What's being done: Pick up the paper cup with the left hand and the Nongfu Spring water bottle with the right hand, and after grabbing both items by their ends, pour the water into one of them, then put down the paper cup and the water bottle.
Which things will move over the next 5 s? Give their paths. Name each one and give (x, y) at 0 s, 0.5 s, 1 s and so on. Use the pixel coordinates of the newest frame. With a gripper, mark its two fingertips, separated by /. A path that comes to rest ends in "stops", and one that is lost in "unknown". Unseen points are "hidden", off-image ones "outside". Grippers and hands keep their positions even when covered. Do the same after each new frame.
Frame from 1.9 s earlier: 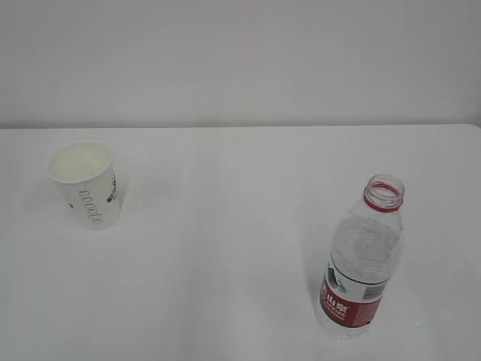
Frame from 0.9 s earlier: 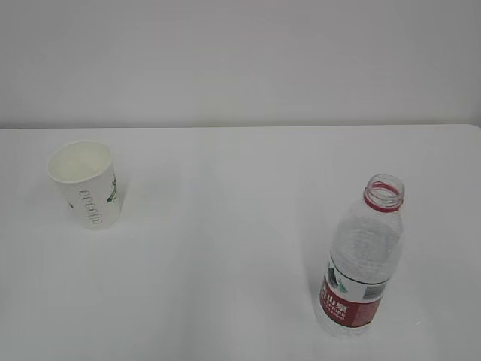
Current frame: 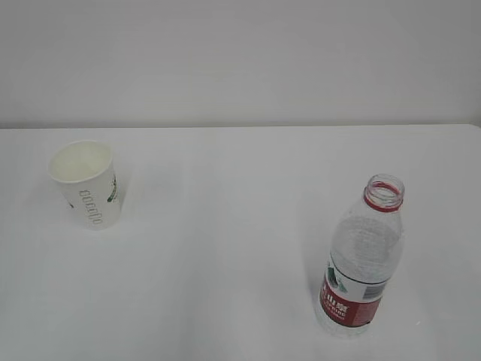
robot's right gripper: outside outside outside outside outside outside outside outside outside (479, 42)/outside (474, 50)/outside

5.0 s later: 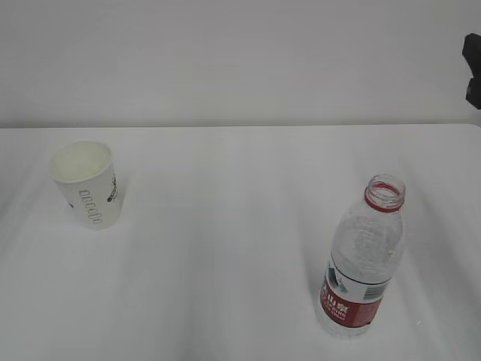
robot's left gripper: outside outside outside outside outside outside/(4, 245) outside/(10, 246) stops
robot's right gripper: (474, 50)/outside (451, 91)/outside (457, 126)/outside (459, 167)/outside (455, 230)/outside (443, 251)/outside (419, 259)/(463, 247) (404, 270)/(446, 254) (394, 302)/(432, 280) (381, 327)/(414, 300) (370, 332)/(401, 302)

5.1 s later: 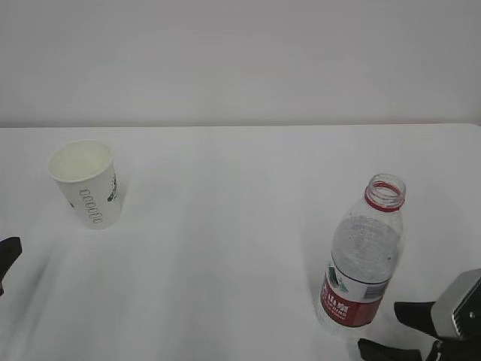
clear water bottle with red label: (361, 258) (361, 258) (361, 257) (360, 253) (358, 245) (359, 239) (360, 236) (376, 221) (409, 193) (442, 165) (462, 147)
robot's left gripper: outside/(12, 247) outside/(13, 247) outside/(13, 247) outside/(13, 247) outside/(13, 247) outside/(13, 247) outside/(13, 247) outside/(13, 247) outside/(13, 247) outside/(20, 249) (3, 229)/(41, 238)
robot's right gripper: (369, 346)/(399, 314) (366, 347)/(395, 313) (355, 329)/(382, 295) (342, 306)/(368, 272) (333, 294)/(362, 258) (325, 269)/(352, 238) (326, 267)/(346, 244) (339, 240)/(362, 219) (368, 197)/(397, 183) (410, 169)/(446, 159) (433, 164)/(471, 157)

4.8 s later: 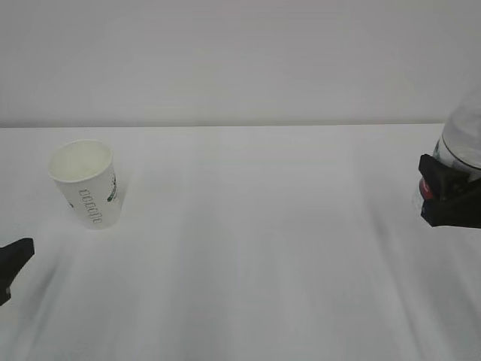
white paper cup: (86, 183) (86, 183) (86, 183) (86, 183) (86, 183) (86, 182) (92, 180) (93, 177) (94, 177) (84, 184) (70, 191)
robot's left gripper: outside/(26, 248) (3, 216)/(49, 226) (26, 218)/(69, 228) (44, 214)/(84, 225) (51, 212)/(89, 223) (58, 203)/(95, 215) (75, 199)/(110, 212) (88, 183)/(123, 195) (94, 185)/(120, 194) (86, 202)/(113, 211) (72, 200)/(100, 210)

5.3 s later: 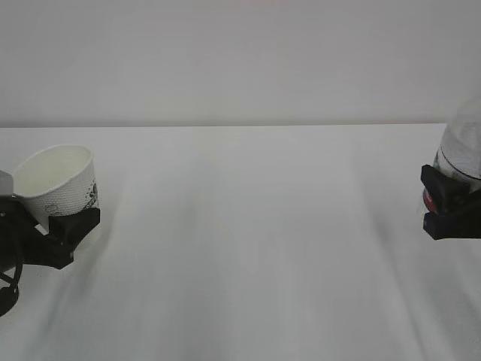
white paper cup: (60, 196) (46, 192) (42, 189) (44, 196) (53, 209) (71, 214) (103, 208) (144, 213) (190, 232) (209, 245) (220, 243)
clear water bottle with red label: (463, 154) (476, 153) (479, 159) (479, 161) (479, 163) (479, 164) (479, 164) (479, 165) (479, 165) (478, 170) (463, 169)
robot's left gripper: (63, 206)/(93, 217) (52, 203)/(83, 215) (52, 200)/(82, 213) (57, 208)/(86, 226) (68, 217)/(95, 238) (98, 225)/(120, 252) (131, 210)/(152, 241) (164, 216)/(182, 252) (206, 232)/(222, 272) (215, 247)/(231, 288) (229, 241)/(243, 283)
robot's right gripper: (431, 175)/(468, 165) (443, 172)/outside (462, 184)/outside (468, 182)/outside (461, 188)/outside (460, 189)/outside (459, 190)/outside (459, 190)/outside (459, 191)/outside (448, 201)/outside (429, 205)/(465, 191)

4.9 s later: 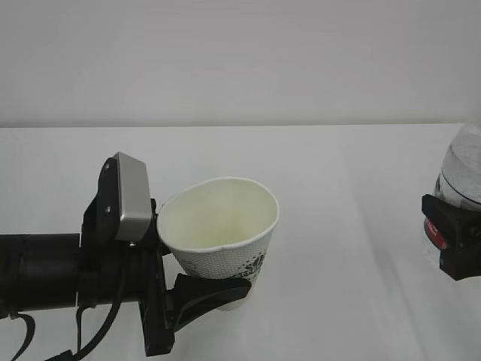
white paper cup: (219, 240) (223, 255) (225, 271) (225, 271) (227, 265) (229, 260) (232, 255) (233, 258) stops
clear water bottle with red label: (468, 171) (446, 163) (424, 151) (404, 133) (385, 122) (367, 111) (349, 99) (345, 110) (340, 118) (327, 109) (314, 113)
robot's left gripper: (228, 241)/(242, 283) (233, 254)/(244, 300) (236, 268)/(244, 319) (236, 269)/(244, 320) (236, 261)/(246, 310) (242, 248)/(254, 293) (242, 255)/(252, 302) (247, 258)/(255, 308) (252, 259)/(259, 312) stops
robot's right gripper: (432, 205)/(468, 191) (408, 199)/(442, 179) (381, 192)/(411, 168) (365, 177)/(393, 148) (347, 160)/(372, 127) (338, 153)/(359, 116) (334, 143)/(352, 102) (336, 144)/(350, 101) (331, 142)/(343, 98) (319, 136)/(330, 92) (308, 131)/(316, 87)

